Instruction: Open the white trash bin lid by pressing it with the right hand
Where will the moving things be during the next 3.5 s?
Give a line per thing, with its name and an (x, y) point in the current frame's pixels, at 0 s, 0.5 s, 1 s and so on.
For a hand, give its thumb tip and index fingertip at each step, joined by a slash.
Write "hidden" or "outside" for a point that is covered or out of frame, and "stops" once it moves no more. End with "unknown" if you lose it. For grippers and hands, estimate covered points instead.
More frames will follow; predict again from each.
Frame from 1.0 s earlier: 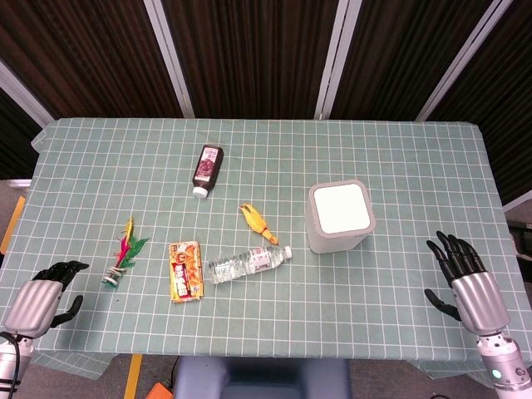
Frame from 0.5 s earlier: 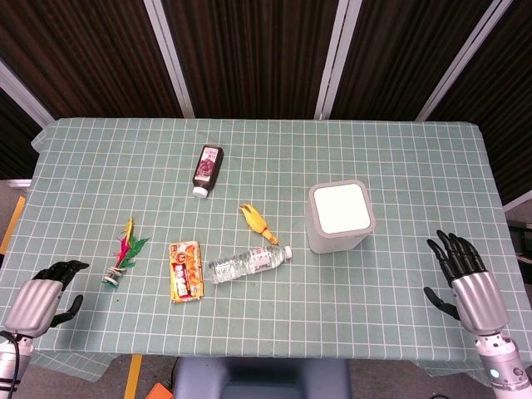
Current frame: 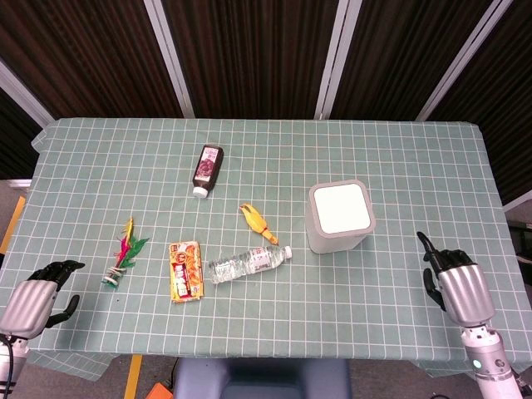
right robot hand: (427, 270)/(419, 234) (391, 254)/(377, 219) (368, 256)/(352, 224) (367, 256)/(351, 223) (380, 252)/(368, 217) (406, 247)/(404, 204) (442, 281)/(460, 226) (428, 285)/(433, 231)

